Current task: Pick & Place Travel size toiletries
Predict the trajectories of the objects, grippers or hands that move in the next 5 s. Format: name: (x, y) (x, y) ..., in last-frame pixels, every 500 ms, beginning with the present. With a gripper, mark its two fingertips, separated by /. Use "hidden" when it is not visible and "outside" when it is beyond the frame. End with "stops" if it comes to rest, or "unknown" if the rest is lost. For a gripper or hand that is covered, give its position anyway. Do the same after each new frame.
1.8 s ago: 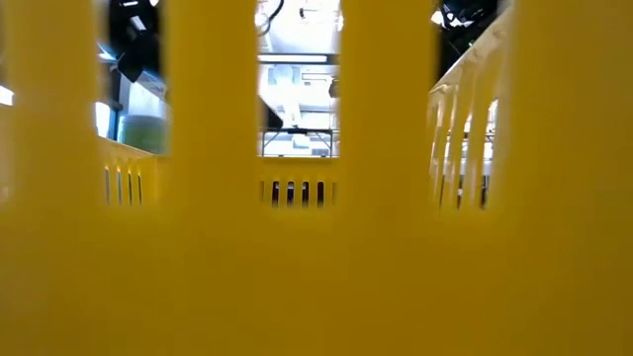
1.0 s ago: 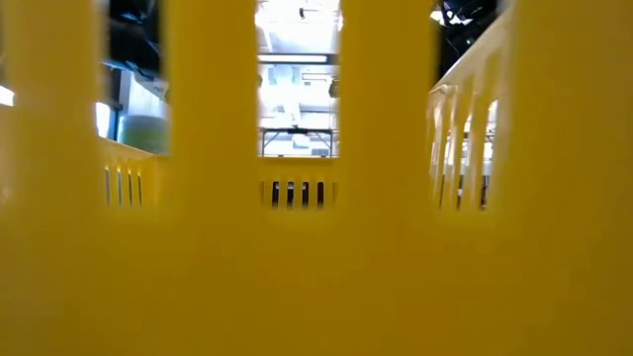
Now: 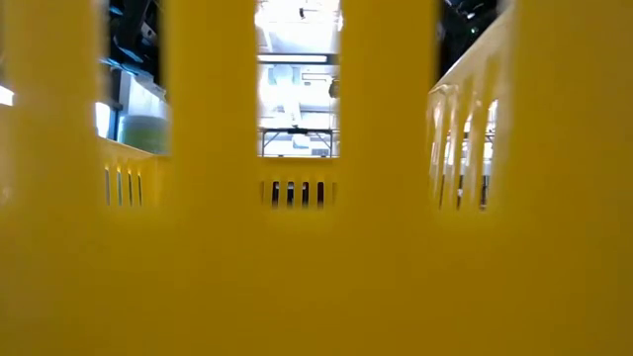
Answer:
right gripper: (396, 84)/(415, 84) (400, 80)/(424, 80) (405, 75)/(433, 75) (424, 82)/(460, 81) (444, 104)/(483, 99) (460, 153)/(496, 144) (459, 192)/(492, 190) (460, 200)/(488, 200) (463, 201)/(483, 201) (465, 201)/(480, 201) (460, 190)/(474, 190)

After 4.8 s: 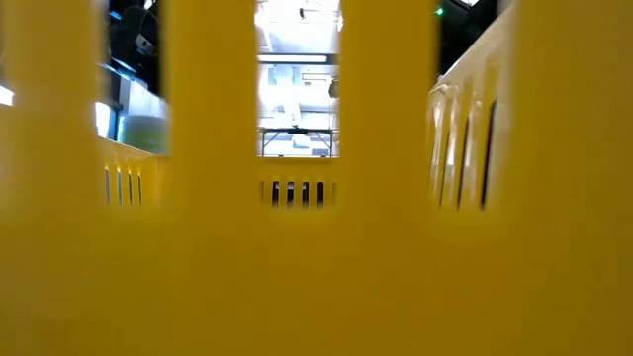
black toothbrush: hidden hidden hidden hidden (335, 51) (334, 54) (334, 54) (333, 51) (326, 37) (315, 39) (304, 42)
left gripper: (228, 92)/(221, 86) (228, 93)/(220, 87) (228, 93)/(220, 87) (228, 93)/(220, 87) (228, 93)/(220, 87) (235, 92)/(227, 86) (251, 87)/(245, 80) (267, 81)/(263, 73) (277, 72)/(275, 50) (285, 73)/(282, 50) (292, 73)/(289, 50)
right gripper: (465, 201)/(479, 201) (455, 178)/(468, 178) (416, 135)/(426, 133) (375, 91)/(383, 88) (347, 62)/(353, 58) (346, 64)/(352, 60) (346, 64)/(352, 60) (345, 62)/(351, 58) (338, 54)/(342, 49) (325, 56)/(328, 50) (311, 58)/(315, 52)

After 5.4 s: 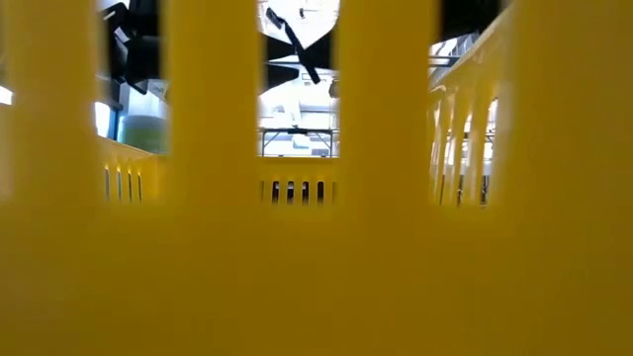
black toothbrush: (295, 44) (291, 54) (288, 64) (287, 66) (287, 66) (287, 67) (287, 69) (286, 73) (282, 75) (278, 57) (271, 37)
left gripper: (299, 73)/(296, 49) (297, 72)/(295, 50) (296, 71)/(295, 50) (296, 68)/(296, 55) (297, 65)/(296, 58) (297, 65)/(296, 59) (297, 67)/(296, 61) (296, 73)/(295, 66) (294, 78)/(293, 69) (291, 61)/(290, 51) (282, 40)/(284, 35)
right gripper: (300, 60)/(303, 53) (296, 70)/(299, 62) (292, 79)/(295, 71) (290, 80)/(294, 73) (289, 79)/(293, 72) (288, 79)/(293, 70) (292, 76)/(303, 72) (307, 74)/(325, 78) (330, 76)/(333, 59) (354, 79)/(357, 59) (371, 79)/(374, 59)

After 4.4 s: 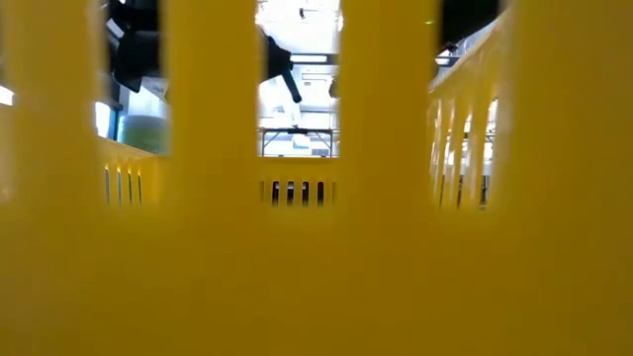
black toothbrush: (280, 61) (272, 41) (244, 29) (198, 15) (170, 47) (159, 101) (164, 143) hidden hidden hidden hidden
left gripper: (293, 65)/(291, 54) (284, 44)/(285, 38) (271, 25)/(274, 19) (220, 8)/(224, 2) (187, 41)/(193, 34) (174, 91)/(183, 84) (178, 118)/(195, 106) (204, 113)/(235, 82) (277, 74)/(280, 35) (294, 65)/(287, 26) (274, 77)/(269, 43)
right gripper: (351, 79)/(354, 59) (368, 79)/(371, 59) (381, 79)/(384, 59) (382, 79)/(385, 59) (382, 79)/(385, 60) (382, 80)/(385, 60) (383, 80)/(386, 60) (383, 80)/(386, 61) (386, 82)/(389, 63) stops

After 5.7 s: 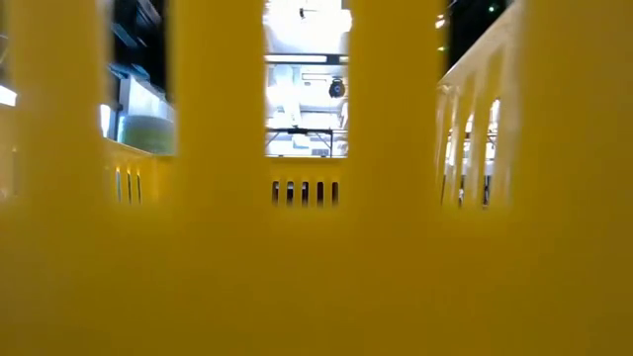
left gripper: (247, 93)/(242, 65) (262, 93)/(257, 74) (277, 93)/(271, 83) (284, 100)/(278, 95) (281, 117)/(274, 113) (273, 130)/(266, 127) (257, 139)/(251, 135) (242, 148)/(236, 143) (226, 156)/(220, 151) (211, 161)/(203, 157) (179, 169)/(171, 166)
right gripper: (384, 81)/(387, 67) (367, 89)/(370, 76) (350, 97)/(353, 86) (346, 106)/(350, 96) (362, 115)/(367, 109) (373, 122)/(380, 119) (379, 127)/(386, 123) (384, 131)/(392, 128) (388, 133)/(396, 131) (390, 133)/(398, 131) (394, 136)/(402, 133)

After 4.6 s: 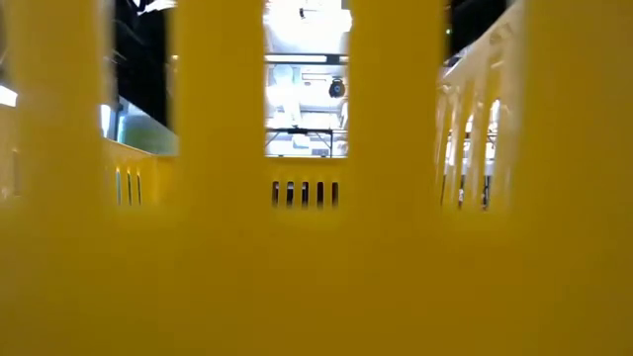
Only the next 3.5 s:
left gripper: (208, 162)/(200, 158) (173, 170)/(165, 167) (163, 173)/(155, 171) (165, 173)/(157, 171) (160, 175)/(152, 173) (159, 178)/(151, 177) (173, 182)/(165, 180) (180, 183)/(172, 181)

